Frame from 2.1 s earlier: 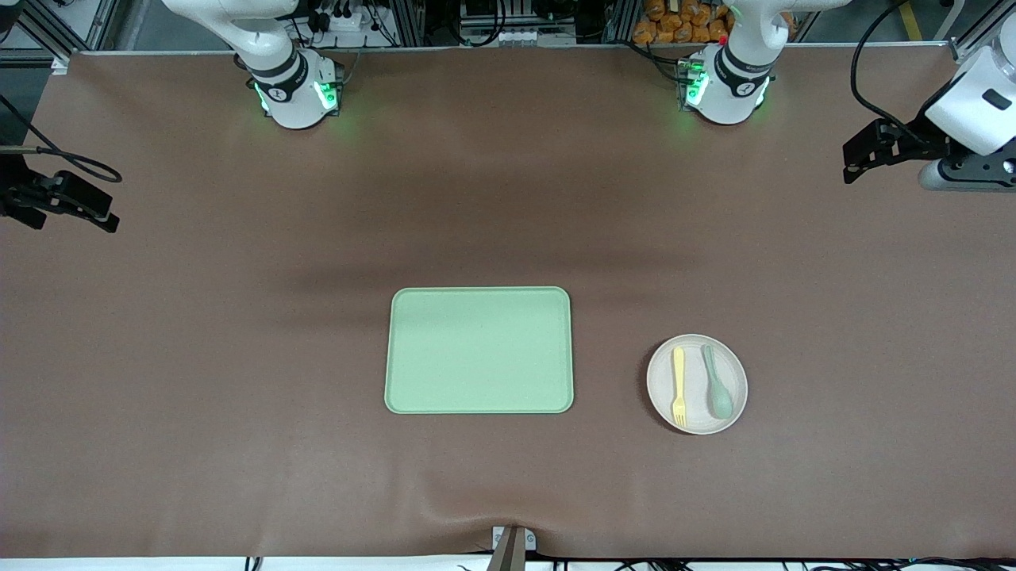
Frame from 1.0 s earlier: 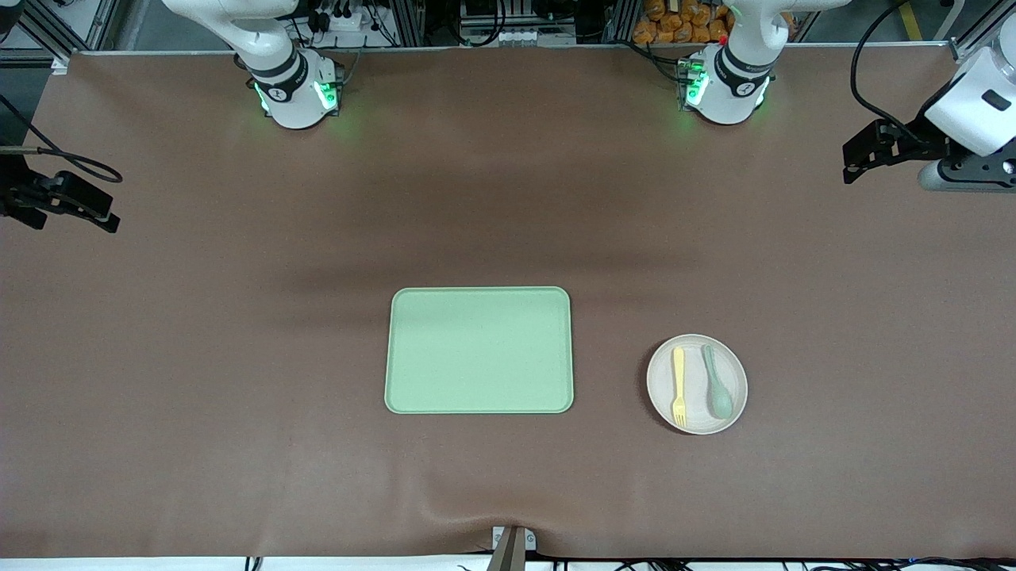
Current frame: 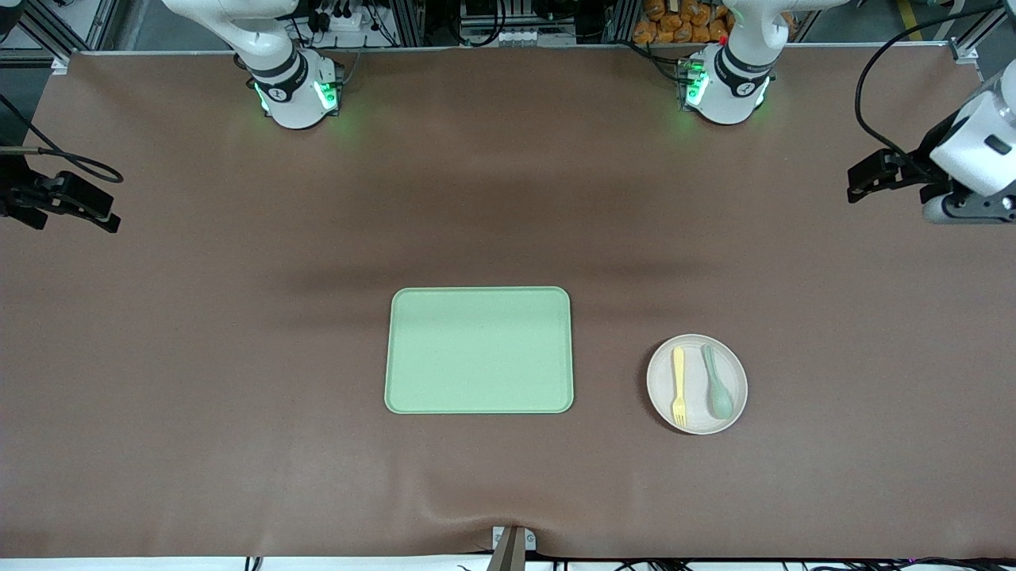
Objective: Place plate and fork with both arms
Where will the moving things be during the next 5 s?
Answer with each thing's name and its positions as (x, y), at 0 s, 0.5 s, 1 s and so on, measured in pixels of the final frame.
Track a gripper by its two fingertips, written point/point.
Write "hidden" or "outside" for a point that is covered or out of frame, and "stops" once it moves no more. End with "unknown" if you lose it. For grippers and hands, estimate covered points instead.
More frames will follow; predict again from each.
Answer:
beige round plate: (697, 384) (697, 384) (697, 384) (696, 384) (693, 382) (691, 381) (691, 381) (691, 381) (692, 389) (683, 384) (659, 368)
yellow fork: (679, 385) (679, 385) (679, 385) (679, 385) (676, 384) (674, 382) (673, 382) (673, 383) (676, 392) (667, 388) (642, 371)
green spoon: (716, 384) (716, 384) (716, 384) (716, 384) (714, 382) (713, 382) (713, 382) (711, 383) (715, 387) (707, 381) (683, 365)
robot's left gripper: (851, 199)/(916, 199) (821, 268)/(878, 268) (774, 349)/(820, 344) (742, 389)/(782, 380) (724, 392)/(764, 386) (726, 393)/(766, 387) (723, 391)/(763, 385) (724, 387)/(748, 383) (731, 386)/(737, 385) (732, 382)/(735, 381) (701, 360)/(704, 360)

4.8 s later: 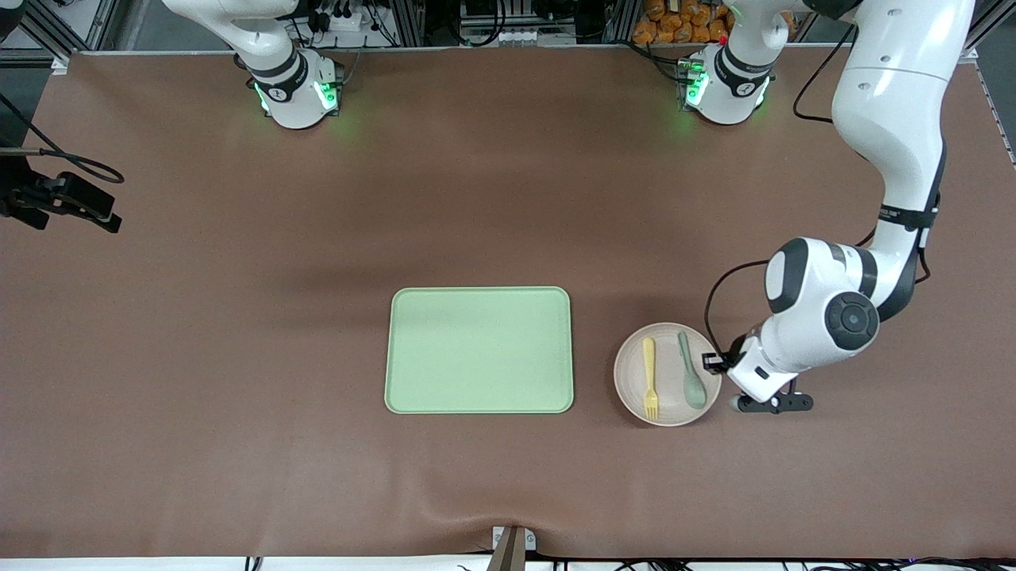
beige round plate: (667, 374) (645, 358) (597, 352) (535, 352) (513, 347) (505, 343) stops
yellow fork: (651, 377) (628, 361) (580, 356) (519, 358) (497, 354) (489, 348) stops
green spoon: (691, 371) (669, 356) (623, 349) (559, 349) (536, 345) (527, 342) stops
robot's left gripper: (712, 369)/(715, 369) (693, 355)/(695, 355) (643, 348)/(646, 348) (577, 349)/(580, 349) (552, 343)/(554, 343) (546, 339)/(548, 339) (543, 339)/(548, 339) (533, 347)/(566, 349) (556, 355)/(599, 355) (645, 364)/(692, 358) (706, 337)/(758, 327)
robot's right gripper: (48, 223)/(115, 226) (48, 223)/(115, 226) (48, 223)/(115, 226) (48, 223)/(115, 226) (48, 223)/(115, 226) (48, 223)/(116, 226) (48, 223)/(116, 226) (49, 223)/(116, 226) (80, 236)/(147, 236) (125, 267)/(189, 263) (196, 315)/(255, 306)

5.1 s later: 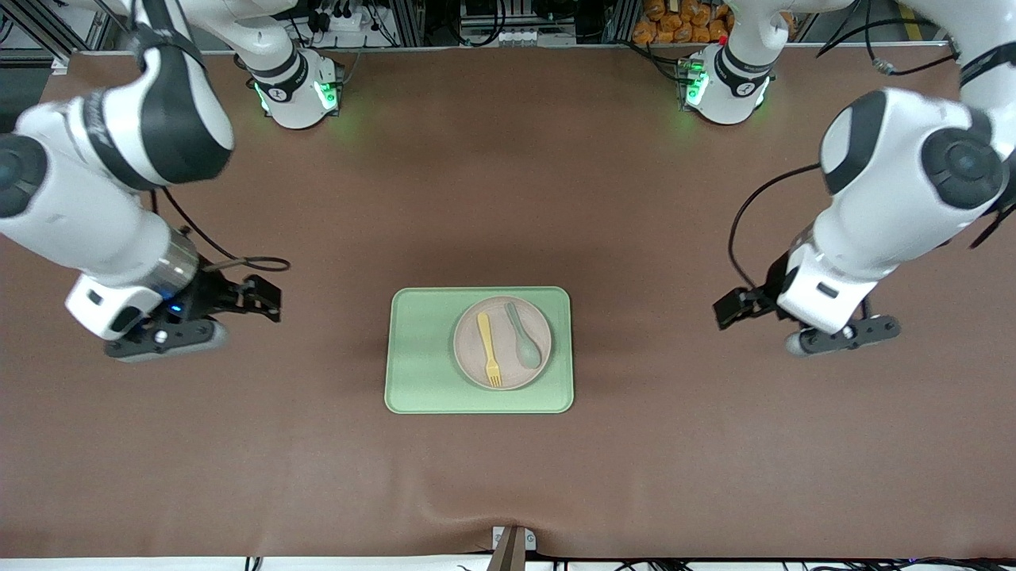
robot's left gripper: (724, 322)/(778, 312) (802, 257)/(862, 251) (808, 228)/(871, 224) (835, 197)/(901, 196) (837, 189)/(904, 192) (843, 180)/(913, 184) (835, 177)/(905, 182) (832, 176)/(902, 181) (838, 174)/(908, 183) stops
robot's right gripper: (219, 329)/(277, 318) (310, 361)/(364, 346) (379, 379)/(429, 363) (437, 372)/(480, 355) (456, 368)/(489, 354) (463, 362)/(492, 349) (469, 356)/(494, 346) (470, 356)/(492, 346) (470, 354)/(492, 345) (479, 349)/(491, 344) (481, 349)/(488, 347)

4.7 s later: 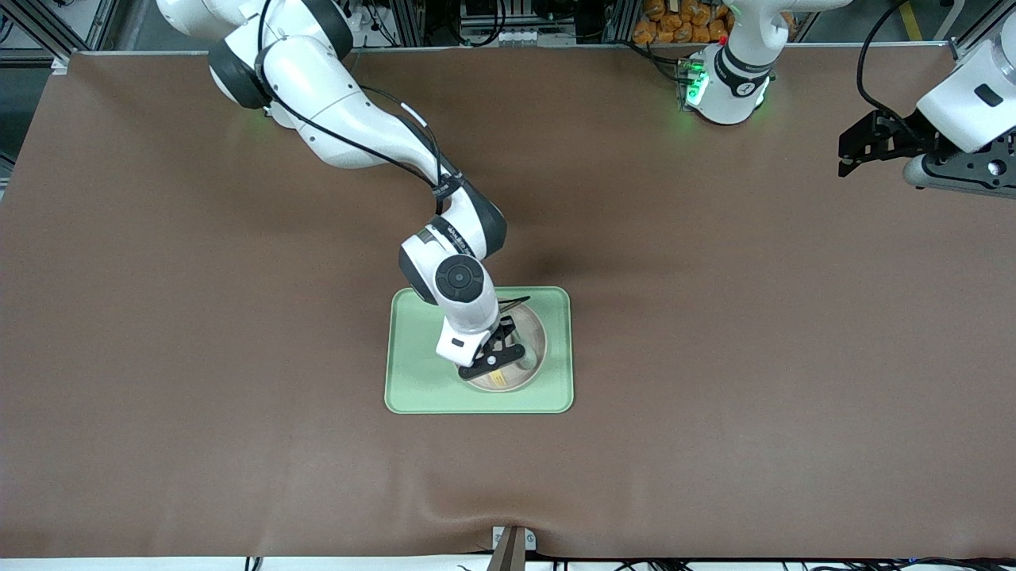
yellow fork: (491, 349) (485, 352) (465, 362) (434, 370) (428, 358) stops
robot's left gripper: (842, 173)/(913, 183) (839, 174)/(909, 182) (841, 176)/(911, 183) (837, 188)/(904, 195) (848, 193)/(915, 198) (844, 192)/(911, 198) (828, 189)/(895, 197) stops
robot's right gripper: (482, 348)/(489, 346) (481, 350)/(487, 347) (460, 361)/(467, 359) (420, 369)/(427, 368) (428, 349)/(435, 348) (416, 350)/(436, 347) (376, 363)/(419, 358) (307, 379)/(354, 378) (230, 329)/(286, 333) (141, 260)/(205, 266) (98, 234)/(160, 238)

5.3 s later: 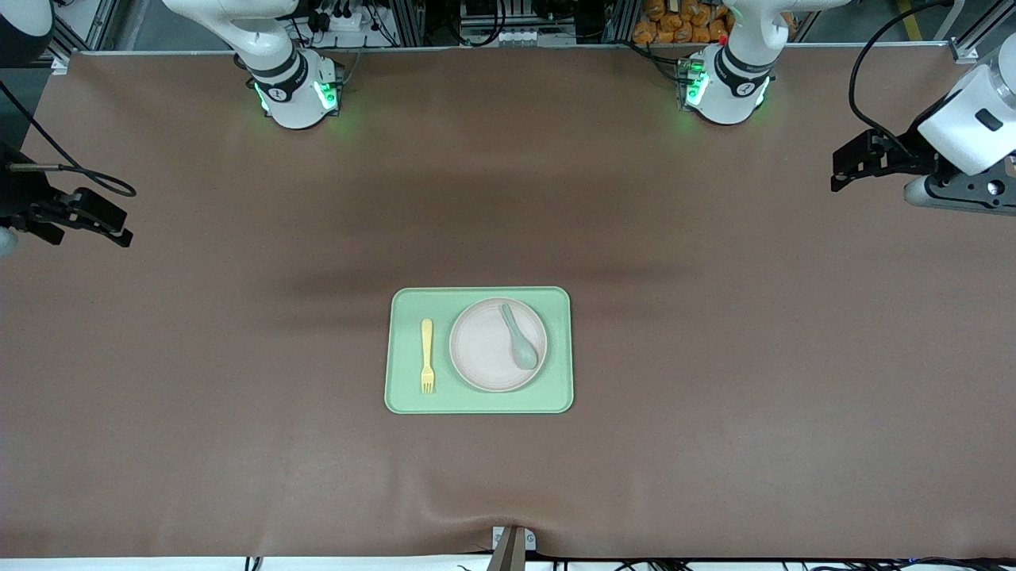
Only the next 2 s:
robot's right gripper: (63, 239)/(126, 241) (49, 249)/(115, 251) (46, 246)/(112, 248) stops

